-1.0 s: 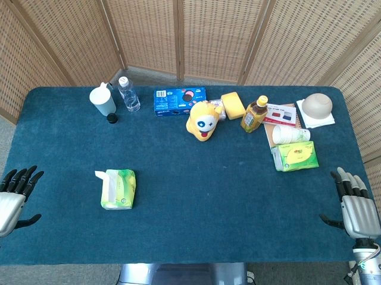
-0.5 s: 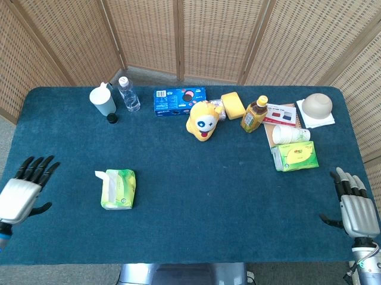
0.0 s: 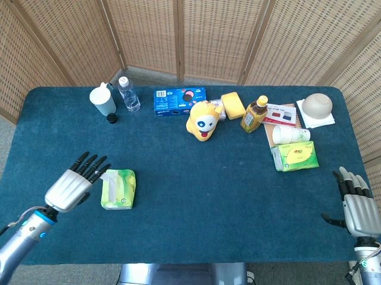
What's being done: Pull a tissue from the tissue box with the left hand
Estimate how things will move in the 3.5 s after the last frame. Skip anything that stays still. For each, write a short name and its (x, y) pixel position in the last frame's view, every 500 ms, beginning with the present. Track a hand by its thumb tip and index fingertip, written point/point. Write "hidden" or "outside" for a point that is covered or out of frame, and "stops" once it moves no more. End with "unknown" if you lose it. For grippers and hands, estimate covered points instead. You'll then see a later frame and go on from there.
white tissue: (108, 183) (110, 185) (118, 191) (107, 178) (92, 167) (83, 176) (80, 184) (80, 188)
left robot hand: (89, 194)/(110, 164) (111, 194)/(130, 169) (123, 190)/(133, 182) (106, 180)/(114, 171) (85, 172)/(94, 161) (69, 176)/(76, 166) (56, 194)/(64, 156) (39, 200)/(45, 157)

